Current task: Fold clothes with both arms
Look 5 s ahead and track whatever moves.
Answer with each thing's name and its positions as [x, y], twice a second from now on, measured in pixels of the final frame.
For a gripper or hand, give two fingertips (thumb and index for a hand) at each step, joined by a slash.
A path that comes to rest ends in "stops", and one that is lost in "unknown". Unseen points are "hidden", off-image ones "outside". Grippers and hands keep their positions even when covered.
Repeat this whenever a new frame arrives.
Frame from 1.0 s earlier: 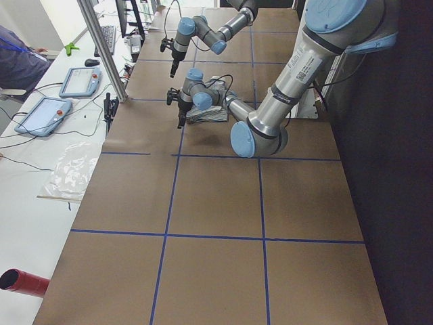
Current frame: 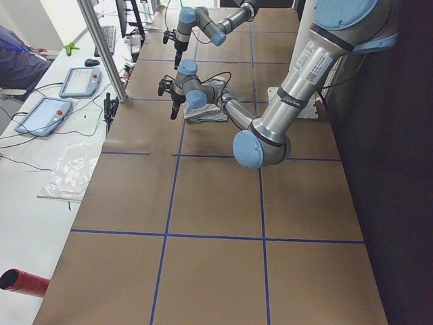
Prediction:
human hand on the left: outside outside outside outside outside [13, 57]/[7, 60] [12, 56]/[6, 59] [11, 57]/[7, 60] [9, 62]/[10, 66] [8, 66]/[12, 71] [8, 66]/[12, 71]
human hand on the right: [42, 51]/[47, 51] [42, 51]/[47, 51] [42, 51]/[47, 51] [42, 51]/[47, 51] [42, 51]/[47, 51] [42, 51]/[47, 51] [32, 51]/[37, 52] [19, 52]/[23, 56] [12, 57]/[14, 62] [6, 61]/[6, 68] [6, 60]/[6, 68]
robot's left gripper: [172, 119]/[176, 107] [182, 120]/[188, 107] [174, 140]/[185, 128] [174, 185]/[189, 170] [184, 220]/[196, 201] [184, 221]/[196, 202] [200, 218]/[210, 196] [209, 223]/[218, 200] [210, 226]/[219, 204] [211, 228]/[219, 205] [210, 231]/[218, 208]
robot's right gripper: [176, 70]/[178, 62] [187, 44]/[186, 36] [198, 25]/[195, 18] [217, 14]/[214, 8] [225, 13]/[223, 6] [227, 14]/[226, 7] [229, 13]/[228, 8] [228, 9]/[228, 4] stops

